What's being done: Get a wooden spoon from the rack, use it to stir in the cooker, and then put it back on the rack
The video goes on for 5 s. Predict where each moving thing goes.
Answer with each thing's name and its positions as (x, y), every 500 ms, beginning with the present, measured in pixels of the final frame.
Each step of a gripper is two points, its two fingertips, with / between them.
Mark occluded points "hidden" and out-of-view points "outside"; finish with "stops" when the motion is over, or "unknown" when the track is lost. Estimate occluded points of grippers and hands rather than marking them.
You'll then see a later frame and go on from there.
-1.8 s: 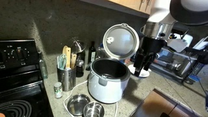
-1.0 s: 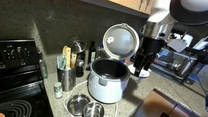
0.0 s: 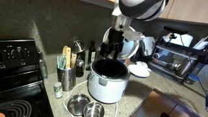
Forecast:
gripper: (114, 60)/(104, 63) (100, 55)/(88, 57) (94, 54)/(81, 54) (94, 54)/(80, 53) (87, 54)/(71, 51) (90, 59)/(76, 53) (83, 58)/(73, 50) (80, 55)/(69, 46) (78, 53)/(67, 44) (84, 56)/(73, 48) (84, 59)/(74, 52)

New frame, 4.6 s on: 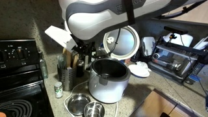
wooden spoon: (72, 69) (72, 69) (72, 69) (72, 69) (72, 69) (71, 65) (69, 61) (68, 56) (72, 50) (75, 45) (79, 40)
gripper: (84, 57)/(73, 49) (84, 60)/(74, 52) (84, 61)/(74, 54) (82, 61)/(75, 56) (78, 59)/(76, 58) (75, 57)/(74, 56) (74, 53)/(72, 52) (73, 45)/(72, 44) (76, 36)/(74, 34) (82, 26)/(80, 24) (84, 22)/(82, 21)

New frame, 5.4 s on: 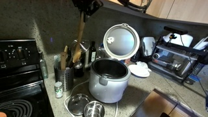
wooden spoon: (79, 39) (95, 34) (114, 34) (117, 48) (120, 59) (123, 60) (116, 55) (104, 53) (102, 57) (117, 60) (119, 57)
gripper: (85, 21)/(83, 19) (102, 14)/(100, 12) (123, 16)/(121, 14) (128, 33)/(126, 32) (126, 46)/(124, 45) (130, 47)/(128, 46) (125, 39)/(123, 38) (109, 42)/(107, 40) (103, 47)/(102, 45) (120, 50)/(119, 49) (124, 43)/(122, 42)

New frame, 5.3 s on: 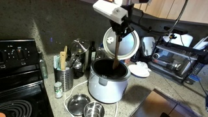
wooden spoon: (116, 54) (108, 56) (102, 58) (111, 57) (111, 44) (99, 25) (85, 35) (71, 45) (68, 47) (70, 48) (71, 47)
gripper: (120, 41)/(118, 40) (110, 44)/(109, 43) (106, 48)/(105, 46) (116, 47)/(115, 45) (117, 31)/(115, 29) (106, 4)/(105, 2) (86, 17)/(84, 15) (76, 33)/(75, 32) (73, 36)/(72, 34) (74, 36)/(73, 34) (75, 32)/(74, 30)

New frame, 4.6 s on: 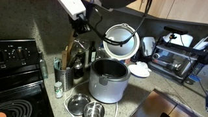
wooden spoon: (70, 48) (71, 47) (72, 47) (73, 47) (73, 49) (72, 53) (71, 57) (70, 62) (69, 65) stops
gripper: (75, 36)/(74, 34) (75, 31)/(73, 29) (76, 30)/(75, 28) (78, 32)/(77, 30) (78, 36)/(77, 34) (77, 39)/(76, 38) (77, 44)/(75, 42) (76, 51)/(75, 49) (76, 54)/(73, 51) (79, 53)/(70, 43) (85, 42)/(73, 30)

